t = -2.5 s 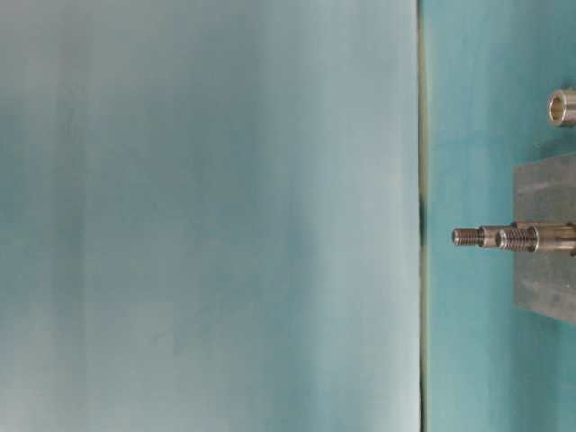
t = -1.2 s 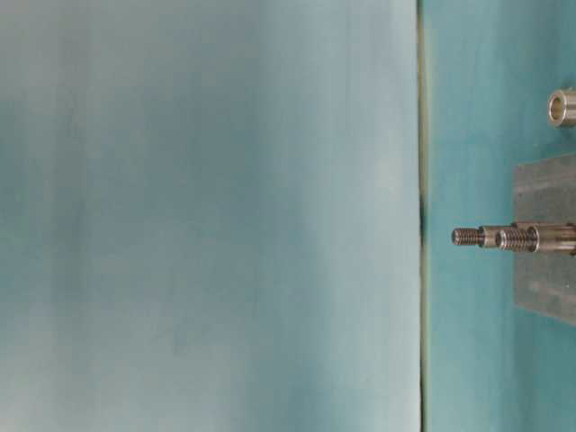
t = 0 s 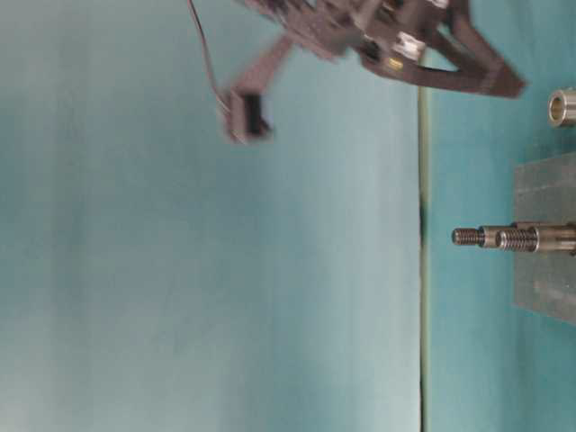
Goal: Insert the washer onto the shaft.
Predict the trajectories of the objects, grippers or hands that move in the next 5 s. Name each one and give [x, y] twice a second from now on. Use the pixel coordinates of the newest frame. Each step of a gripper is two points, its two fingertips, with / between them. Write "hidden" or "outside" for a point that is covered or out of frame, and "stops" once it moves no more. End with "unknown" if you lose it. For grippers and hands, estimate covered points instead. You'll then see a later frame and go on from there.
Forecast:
small metal washer sleeve: [563, 107] [563, 107] [563, 107] [563, 107] [553, 107] [536, 108] [496, 134] [445, 198] [448, 234] [473, 235] [498, 236]
robot's right gripper: [524, 95]/[486, 90] [562, 116]/[514, 115] outside/[537, 112] outside/[547, 114] outside/[552, 116] outside/[558, 114] [501, 124]/[483, 126] [445, 213]/[430, 210] [453, 241]/[437, 238] [469, 244]/[452, 240] [503, 258]/[458, 247]

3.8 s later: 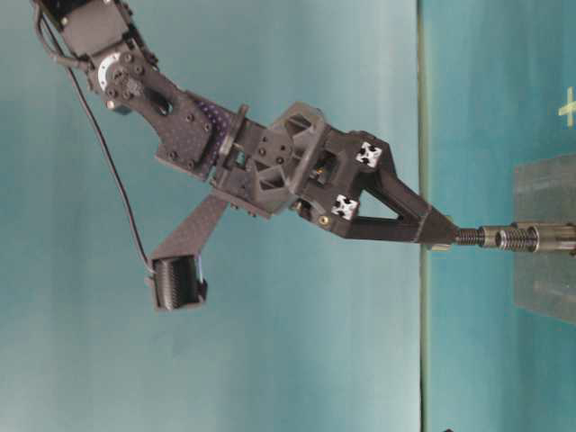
small metal washer sleeve: [439, 233] [464, 234] [488, 236] [508, 237] stops
robot's right gripper: [446, 240]/[430, 236] [461, 243]/[444, 239] [488, 255]/[448, 244] [508, 263]/[467, 251] [489, 254]/[456, 238] [485, 187]/[451, 180] [574, 78]/[523, 96] outside outside outside outside/[569, 116]

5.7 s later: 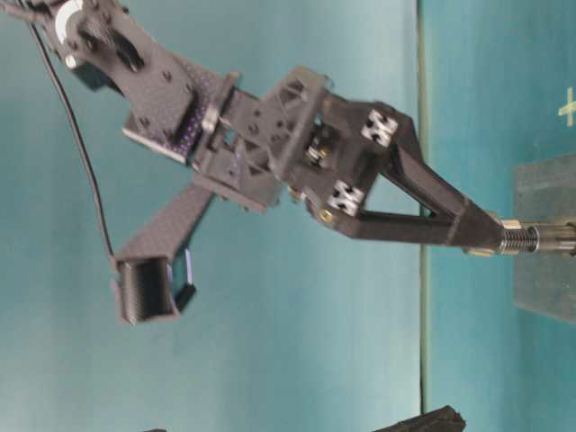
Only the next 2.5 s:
large metal washer sleeve: [481, 234] [497, 244] [514, 238] [556, 239] [564, 239] [564, 239]
robot's right gripper: [491, 244]/[473, 238] [511, 248]/[489, 242] [524, 248]/[501, 243] [562, 264]/[500, 253] [538, 246]/[489, 238] outside/[534, 247]

